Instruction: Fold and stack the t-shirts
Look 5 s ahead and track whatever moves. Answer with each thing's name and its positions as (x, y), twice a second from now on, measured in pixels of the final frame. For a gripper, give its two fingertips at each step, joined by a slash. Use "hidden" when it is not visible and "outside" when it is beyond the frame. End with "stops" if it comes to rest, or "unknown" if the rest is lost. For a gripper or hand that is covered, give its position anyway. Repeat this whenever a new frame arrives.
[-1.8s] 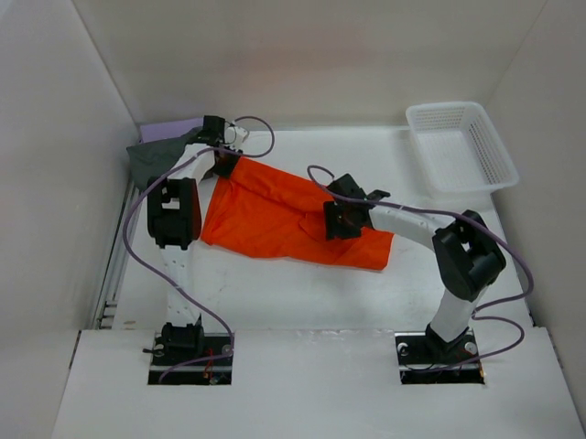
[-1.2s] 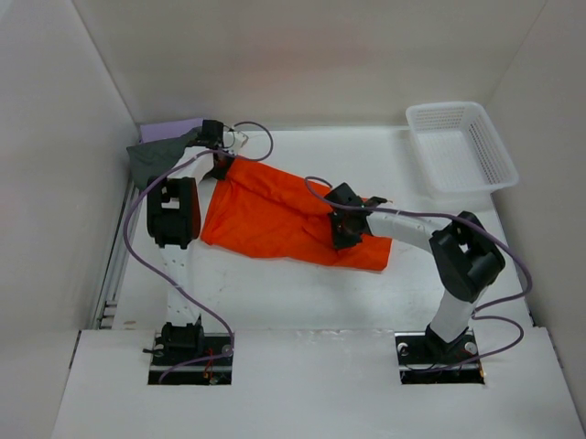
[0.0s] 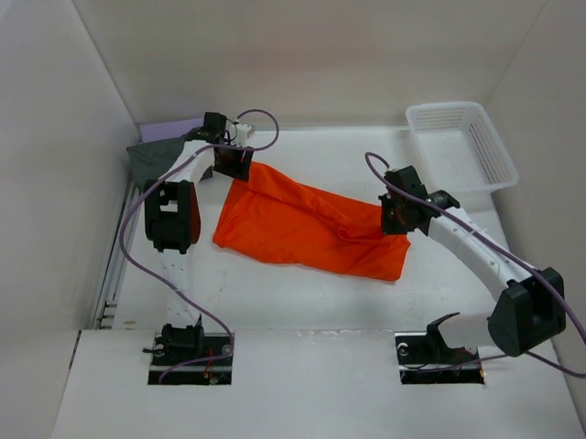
orange t-shirt: (299, 227) (299, 227) (299, 227) (310, 216) (289, 137) (303, 203) (309, 211) (309, 211) (309, 211) (309, 211) (307, 190)
robot's left gripper: (235, 175)/(249, 180) (237, 183)/(249, 186) (241, 181)/(246, 182) (234, 139)/(236, 139) (190, 103)/(193, 104) (209, 231)/(212, 232) (225, 218)/(229, 220) (216, 229)/(229, 234) (221, 226)/(231, 229) (229, 230)/(231, 230) (217, 141)/(219, 142)
robot's right gripper: (384, 231)/(384, 231) (385, 233)/(385, 233) (385, 234)/(385, 234) (395, 149)/(395, 149) (413, 137)/(413, 137) (392, 252)/(392, 252) (396, 234)/(396, 234) (390, 239)/(390, 239) (390, 241)/(390, 241) (391, 240)/(391, 240) (392, 162)/(392, 162)

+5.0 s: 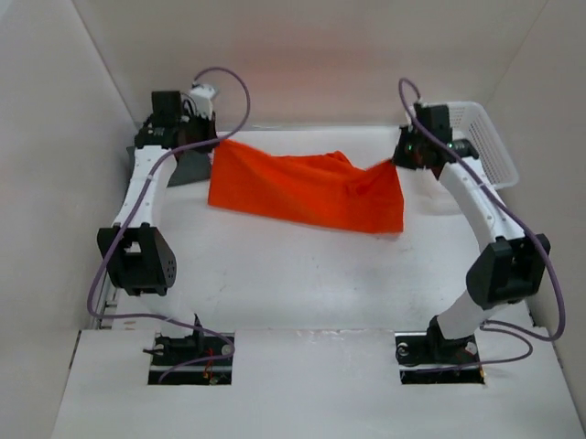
orange t-shirt: (307, 189) (316, 154) (301, 223) (298, 234) (298, 229) (298, 226) (298, 226) (296, 227) (294, 230) (295, 235) (295, 235)
robot's left gripper: (217, 141)/(219, 141) (185, 141)/(188, 142) (199, 258)/(201, 259) (195, 258)/(197, 259) (196, 256)/(198, 257) (193, 255)/(197, 256) (178, 251)/(194, 254) (195, 257)/(202, 258) (189, 263)/(193, 264) (194, 200)/(210, 209) (338, 244)/(342, 258)
robot's right gripper: (392, 161)/(392, 161) (425, 159)/(425, 159) (384, 276)/(384, 276) (382, 255)/(382, 255) (372, 236)/(372, 236) (376, 225)/(377, 225) (388, 214)/(406, 220) (387, 261)/(394, 266) (392, 271)/(393, 272) (398, 256)/(398, 257) (384, 267)/(384, 267)

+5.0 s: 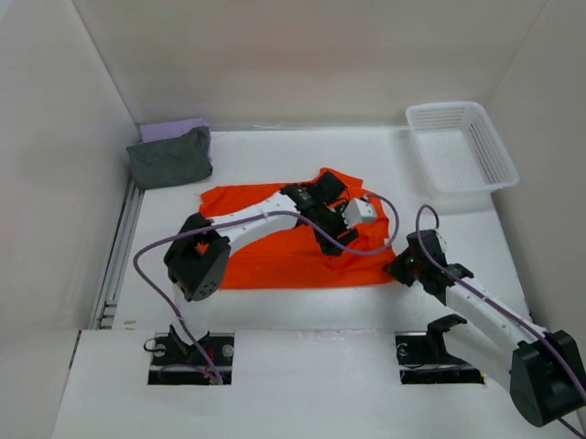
robot's left gripper: (336, 240)/(340, 255) (338, 242)/(340, 249) (325, 233)/(331, 244) (253, 201)/(264, 218) (198, 259)/(203, 279) (197, 262)/(198, 266) (202, 264)/(203, 268) (202, 264)/(203, 268) (202, 265)/(203, 268) (207, 288)/(208, 293) (196, 227)/(203, 243)
robot's right gripper: (384, 267)/(384, 267) (386, 268)/(386, 268) (388, 268)/(388, 268) (384, 261)/(396, 269) (381, 271)/(394, 280) (388, 276)/(390, 277) (377, 275)/(389, 284) (378, 271)/(394, 284) (379, 282)/(379, 282) (384, 300)/(386, 301) (370, 256)/(383, 263)

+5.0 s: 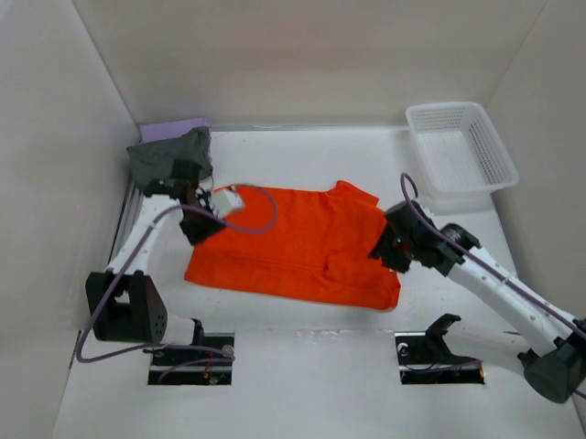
robot's left gripper: (196, 226)/(203, 242) (212, 173)/(225, 181) (214, 181)/(227, 187) (212, 177)/(226, 182) (213, 187)/(226, 192) (220, 192)/(223, 193) stops
robot's right gripper: (370, 255)/(383, 262) (375, 197)/(387, 201) (370, 191)/(385, 196) (369, 189)/(384, 193) (366, 192)/(382, 196) (366, 193)/(382, 195) (367, 193)/(383, 195) (374, 198)/(394, 198) (372, 197)/(391, 195) (350, 171)/(368, 176) (329, 182)/(346, 186)

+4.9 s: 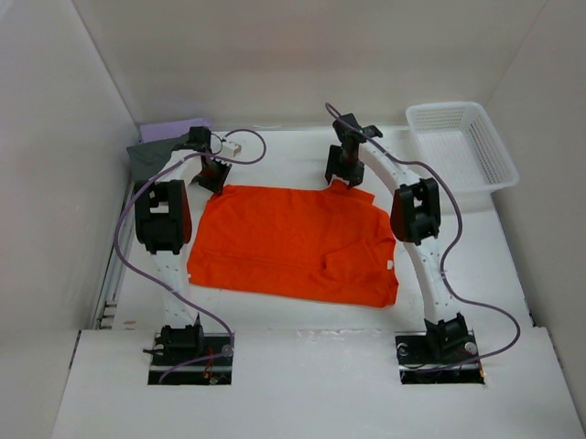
orange t-shirt: (296, 244) (296, 244) (293, 254) (293, 261) stops
robot's left gripper: (219, 193)/(222, 194) (219, 194)/(221, 195) (208, 207)/(210, 208) (211, 243)/(212, 245) stops
robot's right gripper: (330, 184)/(348, 188) (338, 189)/(338, 189) (339, 205)/(339, 205) (338, 241)/(342, 242) (337, 207)/(349, 211) (338, 209)/(357, 212) (345, 211)/(364, 212) (349, 213)/(366, 215) (348, 215)/(357, 216) (349, 206)/(358, 206) (354, 209)/(354, 209)

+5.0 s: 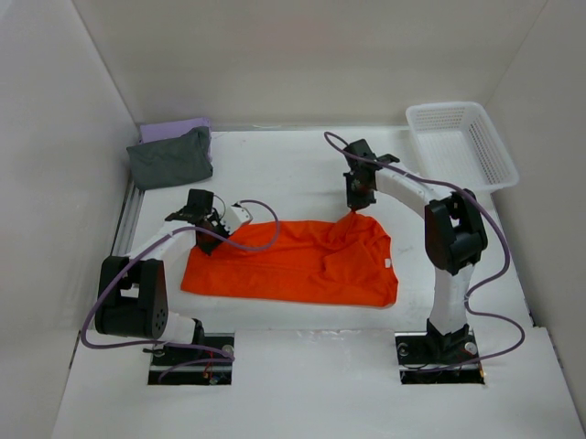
orange t-shirt: (294, 261) (284, 251) (281, 256) stops
robot's left gripper: (213, 244)/(215, 246) (198, 191)/(200, 193) (195, 219)/(196, 221) (192, 224)/(194, 228) (180, 210)/(189, 226) (308, 209)/(309, 227) (331, 244)/(332, 258) (330, 237)/(332, 249) (326, 244)/(328, 254) (324, 246)/(325, 248) (314, 238)/(315, 241)
robot's right gripper: (354, 209)/(354, 209) (364, 194)/(364, 194) (366, 239)/(366, 239) (363, 243)/(363, 243) (358, 245)/(358, 245) (357, 231)/(357, 231) stops

